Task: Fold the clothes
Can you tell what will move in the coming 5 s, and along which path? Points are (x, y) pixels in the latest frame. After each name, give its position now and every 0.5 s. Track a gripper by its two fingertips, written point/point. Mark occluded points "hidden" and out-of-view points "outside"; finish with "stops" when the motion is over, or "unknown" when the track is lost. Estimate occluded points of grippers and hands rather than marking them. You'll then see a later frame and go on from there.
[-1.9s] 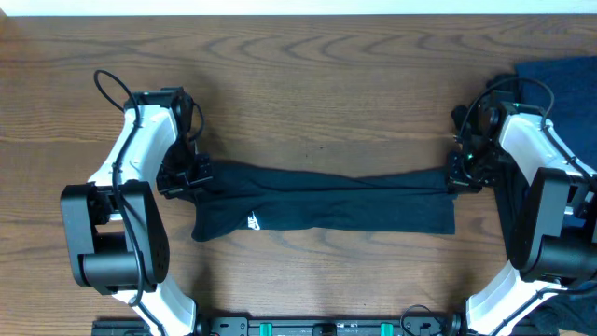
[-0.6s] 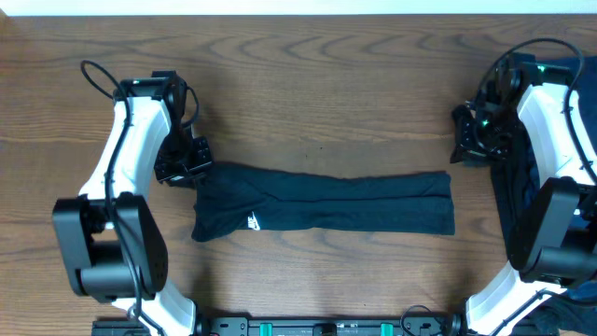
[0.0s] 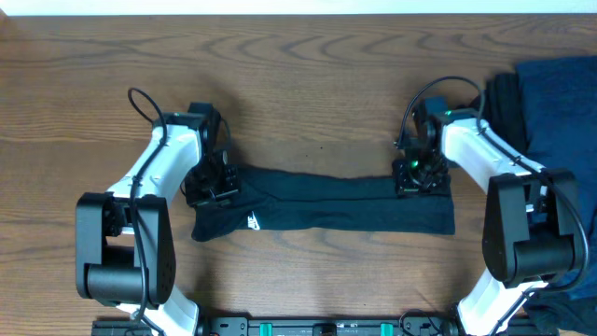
dark folded shirt with white logo: (321, 203) (319, 198) (318, 178) stops
robot's left gripper: (228, 209)/(229, 208) (229, 198)/(230, 197) (227, 173)/(228, 173) (215, 144)/(217, 144) (226, 158)/(227, 157) (235, 163)/(236, 163) (235, 162)/(236, 162) (235, 163)/(236, 163) (235, 167)/(236, 167) (254, 169)/(255, 169) (258, 167)/(259, 167)
robot's right gripper: (400, 196)/(400, 196) (393, 181)/(393, 181) (395, 164)/(396, 165) (383, 151)/(383, 151) (313, 152)/(313, 152) (304, 169)/(304, 169) (303, 185)/(303, 185) (297, 192)/(297, 192) (296, 157)/(296, 157) (291, 177)/(291, 177) (288, 188)/(288, 188)

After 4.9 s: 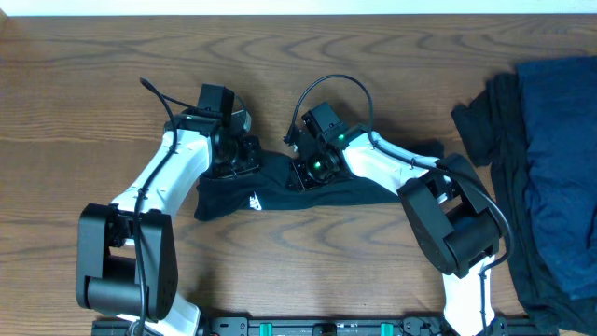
robot's left gripper: (258, 167)/(259, 167) (258, 171)/(259, 171) (259, 176)/(260, 175) (260, 178)/(261, 178) (260, 178)/(261, 178) (260, 178)/(261, 178) (260, 178)/(261, 178) (260, 178)/(261, 178) (260, 178)/(261, 178) (260, 179)/(261, 178) (251, 155)/(252, 154)
robot's right gripper: (288, 187)/(288, 187) (291, 195)/(291, 195) (295, 198)/(295, 198) (304, 207)/(304, 207) (320, 172)/(320, 172) (320, 174)/(320, 174) (333, 188)/(333, 188) (344, 197)/(344, 197) (351, 196)/(351, 196) (394, 182)/(394, 182) (428, 172)/(445, 173)

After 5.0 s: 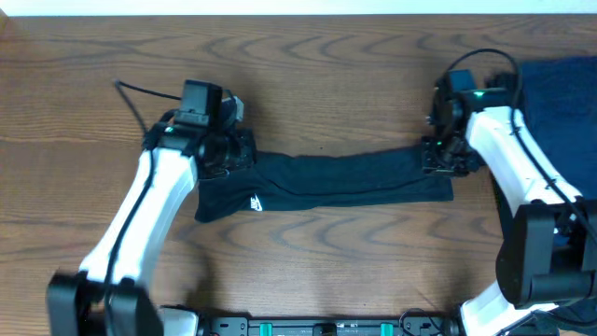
dark folded shirt with white logo: (319, 180) (319, 180) (319, 180) (319, 180) (319, 180) (319, 180) (322, 180) (333, 180) (337, 178) (318, 178) (306, 179)
robot's left gripper: (251, 155)/(252, 154) (184, 168)/(221, 158) (175, 170)/(222, 156) stops
robot's right gripper: (428, 172)/(445, 173) (434, 160)/(459, 164) (423, 170)/(454, 174) (420, 173)/(449, 176) (419, 173)/(449, 176) (423, 173)/(451, 175) (436, 174)/(444, 175) (446, 175)/(446, 175) (452, 146)/(452, 146) (379, 150)/(379, 150) (341, 164)/(342, 163)

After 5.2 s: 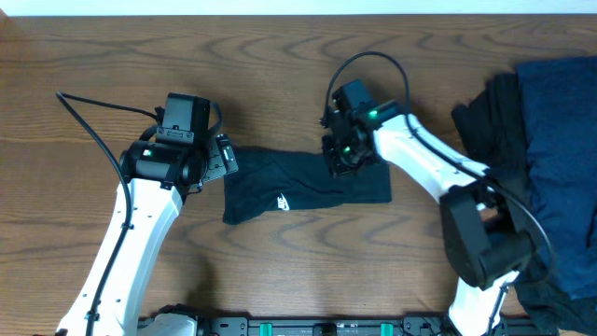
robot's right gripper: (329, 169)/(330, 168) (300, 176)/(315, 174) (320, 167)/(333, 167) (336, 174)/(336, 174) (308, 199)/(309, 198) (301, 174)/(301, 174) (310, 178)/(310, 178) (298, 198)/(298, 198) (303, 164)/(303, 164) (309, 187)/(309, 187) (298, 199)/(299, 199)

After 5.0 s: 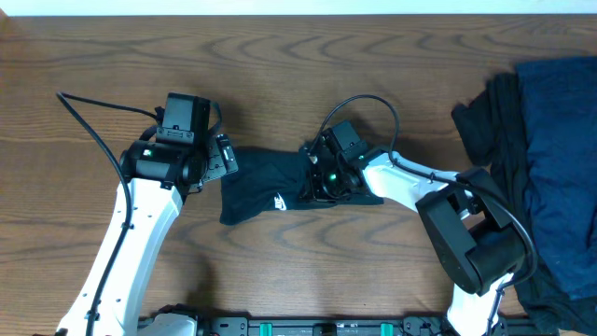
robot's right gripper: (298, 199)/(299, 199) (319, 148)/(319, 148) (312, 156)/(312, 156) (332, 138)/(339, 138) (376, 165)/(395, 165) (373, 174)/(389, 172) (369, 176)/(385, 175) (374, 171)/(388, 172) (372, 169)/(389, 172) (367, 170)/(385, 172) (365, 176)/(376, 177)

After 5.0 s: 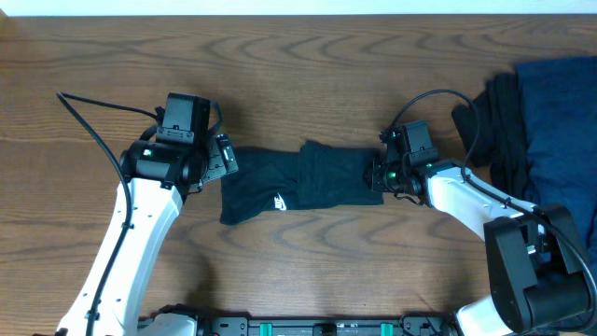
dark folded shirt with white logo: (301, 180) (301, 180) (301, 180) (311, 179) (334, 176) (341, 175) (348, 174) (344, 174) (339, 174) (336, 176) (334, 177)
robot's right gripper: (365, 176)/(376, 177) (379, 173)/(391, 175) (366, 174)/(380, 177) (374, 177)/(374, 177) (414, 172)/(414, 172) (434, 150)/(434, 150) (383, 159)/(383, 159) (344, 163)/(344, 163) (333, 162)/(333, 162) (319, 167)/(319, 167) (305, 175)/(310, 174)

